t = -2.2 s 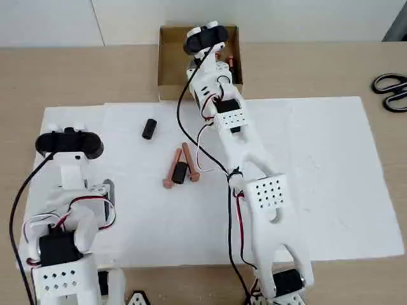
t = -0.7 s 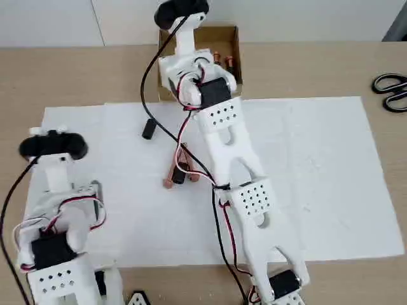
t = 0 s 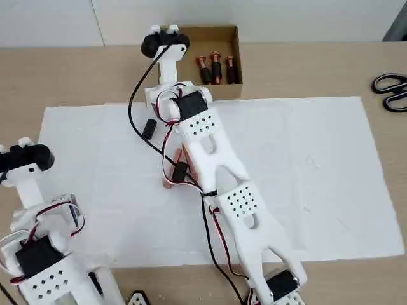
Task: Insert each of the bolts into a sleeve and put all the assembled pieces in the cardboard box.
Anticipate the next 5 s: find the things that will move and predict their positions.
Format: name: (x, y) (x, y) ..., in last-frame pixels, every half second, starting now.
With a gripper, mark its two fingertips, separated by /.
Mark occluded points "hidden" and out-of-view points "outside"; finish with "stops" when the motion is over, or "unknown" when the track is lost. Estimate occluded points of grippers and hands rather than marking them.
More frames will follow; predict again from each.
right gripper: (158, 113)/(176, 110) (153, 115)/(170, 119) (145, 121)/(163, 126) (144, 121)/(162, 126) (141, 127)/(159, 133) (142, 127)/(158, 133) (143, 128)/(155, 132) (150, 122)/(162, 127) (168, 108)/(180, 112) (212, 90)/(224, 94) (226, 86)/(238, 90)

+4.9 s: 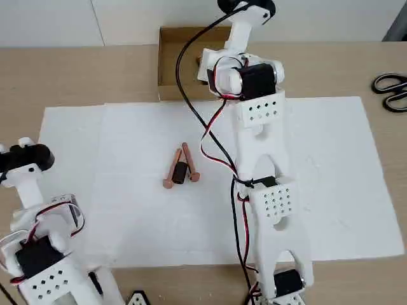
black sleeve: hidden hidden (237, 137) (234, 168) (234, 168) (235, 168) (237, 170) (239, 171) (240, 153) (246, 146) (273, 132)
left gripper: (57, 202)/(70, 198) (57, 202)/(70, 198) (57, 202)/(70, 198) (57, 202)/(70, 198) (58, 203)/(70, 199) (58, 203)/(71, 200) (58, 203)/(71, 200) (58, 203)/(71, 200) (58, 203)/(71, 200) (61, 198)/(74, 194) (88, 177)/(103, 176)
right gripper: (225, 87)/(237, 91) (231, 83)/(243, 86) (231, 133)/(244, 134) (228, 165)/(240, 163) (228, 164)/(241, 163) (229, 164)/(242, 163) (231, 167)/(244, 165) (233, 168)/(245, 166) (233, 149)/(246, 148) (239, 143)/(253, 142) (266, 129)/(280, 129)

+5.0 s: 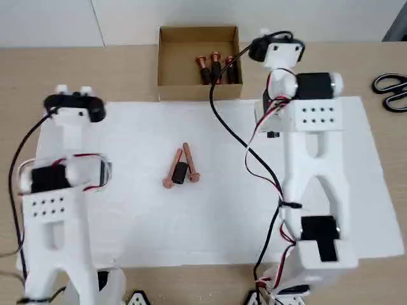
black sleeve: (273, 132) (276, 141) (277, 147) (277, 147) (277, 147) (277, 148) (276, 152) stops
copper bolt: (172, 169) (172, 169) (171, 168) (169, 164) (163, 152) (147, 137) (153, 143) (156, 151) (158, 158) stops
left gripper: (88, 177)/(103, 176) (129, 170)/(146, 172) (156, 167)/(173, 171) (161, 168)/(171, 172) (155, 156)/(162, 160) (139, 137)/(141, 144) (142, 140)/(142, 147) (145, 148)/(145, 157) (144, 139)/(147, 149) (132, 112)/(141, 119) (109, 97)/(126, 96)
right gripper: (266, 129)/(280, 129) (269, 138)/(283, 138) (270, 144)/(284, 144) (270, 144)/(284, 144) (270, 144)/(284, 144) (270, 145)/(284, 145) (269, 149)/(283, 149) stops

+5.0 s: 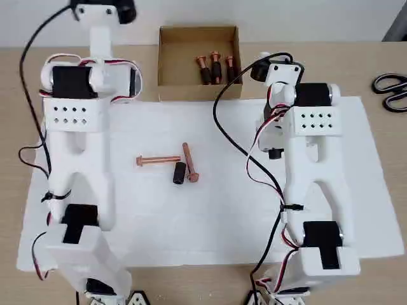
left gripper: (109, 97)/(126, 96) (107, 109)/(123, 98) (125, 140)/(142, 129) (127, 160)/(141, 151) (130, 172)/(143, 165) (134, 179)/(145, 172) (135, 184)/(146, 178) (135, 192)/(147, 185) (130, 199)/(142, 193) (128, 195)/(140, 189) (129, 185)/(141, 177)

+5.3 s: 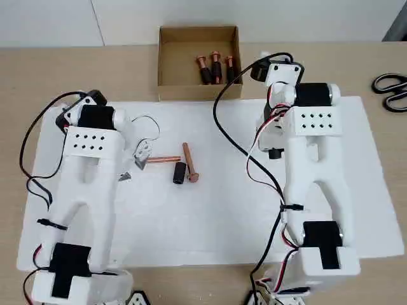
copper bolt: (158, 160) (158, 160) (158, 160) (158, 160) (158, 160) (157, 160) (156, 161) (155, 147) (147, 156) (134, 171) (127, 174)
black sleeve: (179, 173) (179, 173) (179, 173) (179, 173) (179, 173) (179, 174) (179, 178) (166, 189) (161, 193) stops
left gripper: (129, 179)/(142, 170) (132, 166)/(146, 151) (137, 172)/(151, 153) (140, 173)/(151, 152) (142, 174)/(150, 151) (142, 168)/(147, 153) (142, 160)/(145, 154) (140, 145)/(144, 138) (135, 148)/(140, 144) (128, 158)/(135, 156) (122, 159)/(129, 158)

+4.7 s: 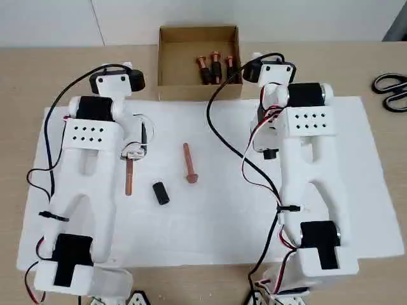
black sleeve: (270, 152) (270, 152) (271, 150) (281, 127) (261, 119) (233, 141) (226, 147) (219, 154) (214, 158) (211, 161) (207, 163)
copper bolt: (129, 174) (126, 174) (127, 173) (137, 168) (140, 166) (142, 166) (159, 148) (177, 130) (184, 107) (184, 102) (192, 119)
left gripper: (126, 159)/(133, 159) (120, 159)/(127, 157) (121, 158)/(128, 157) (133, 153)/(140, 152) (135, 152)/(143, 151) (136, 152)/(144, 151) (153, 135)/(162, 134) (171, 118)/(179, 117) (178, 96)/(188, 96) (178, 93)/(191, 94) (187, 112)/(200, 114)
right gripper: (263, 150)/(277, 149) (263, 150)/(277, 149) (264, 148)/(278, 147) (273, 130)/(289, 128) (254, 123)/(268, 118) (226, 146)/(240, 139) (218, 152)/(232, 145) (211, 158)/(225, 151) (206, 162)/(220, 156) (204, 165)/(217, 158) (200, 168)/(214, 161)

